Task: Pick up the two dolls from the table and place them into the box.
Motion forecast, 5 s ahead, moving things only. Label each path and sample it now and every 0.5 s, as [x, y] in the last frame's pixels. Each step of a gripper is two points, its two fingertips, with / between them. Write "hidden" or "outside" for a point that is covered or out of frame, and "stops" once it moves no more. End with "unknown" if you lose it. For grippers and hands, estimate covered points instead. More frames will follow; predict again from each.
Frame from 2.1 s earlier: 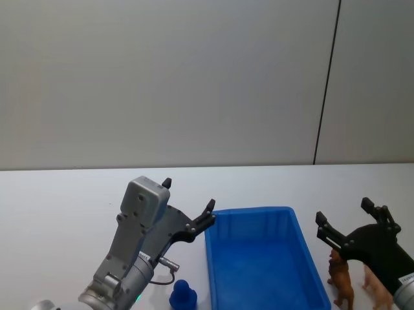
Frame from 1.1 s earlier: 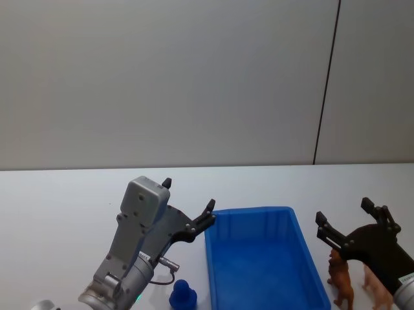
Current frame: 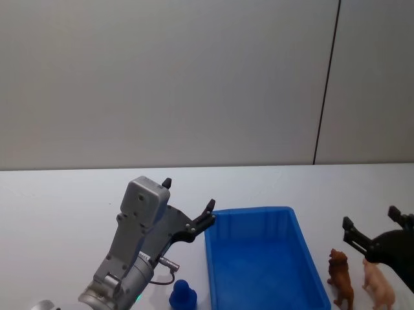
pink toy pig: [379, 286] [379, 286] [379, 286] [379, 286] [378, 285] [366, 259] [354, 234] [315, 248] [266, 288] [251, 308] [251, 308]
robot's right gripper: [345, 222]/[388, 211] [362, 243]/[405, 234] [364, 269]/[407, 260] [360, 287]/[402, 278] [364, 292]/[387, 286] [368, 278]/[384, 274] [356, 242]/[372, 237] [311, 233]/[326, 226] [268, 245]/[292, 232] [271, 246]/[307, 228] [310, 242]/[350, 228]

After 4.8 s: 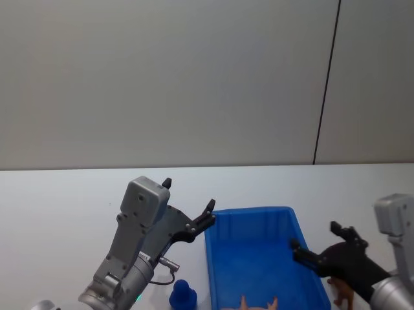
brown toy lion: [341, 278] [341, 278] [341, 278] [341, 278] [341, 278] [337, 266] [317, 242] [292, 214] [252, 253] [252, 256] [252, 256]
robot's right gripper: [292, 241]/[330, 226] [332, 251]/[374, 239] [341, 268]/[382, 257] [331, 288]/[370, 276] [328, 293]/[355, 284] [333, 282]/[345, 278] [328, 248]/[341, 244] [291, 227]/[303, 221] [264, 227]/[290, 214] [283, 225]/[323, 210] [316, 228]/[358, 216]

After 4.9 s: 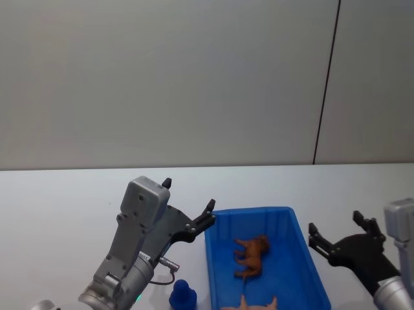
blue pawn-shaped toy: [183, 296] [183, 296] [183, 296] [183, 296] [183, 296] [183, 296] [182, 296] [181, 291] [183, 273] [199, 256] [232, 263]
robot's left gripper: [168, 182]/[209, 202] [166, 185]/[207, 205] [155, 206]/[196, 224] [148, 241]/[187, 256] [147, 262]/[185, 276] [152, 272]/[189, 286] [164, 278]/[194, 290] [175, 281]/[188, 287] [177, 265]/[187, 269] [191, 229]/[198, 233] [224, 210]/[242, 222]
robot's right gripper: [312, 227]/[353, 215] [326, 229]/[369, 218] [330, 230]/[374, 219] stops

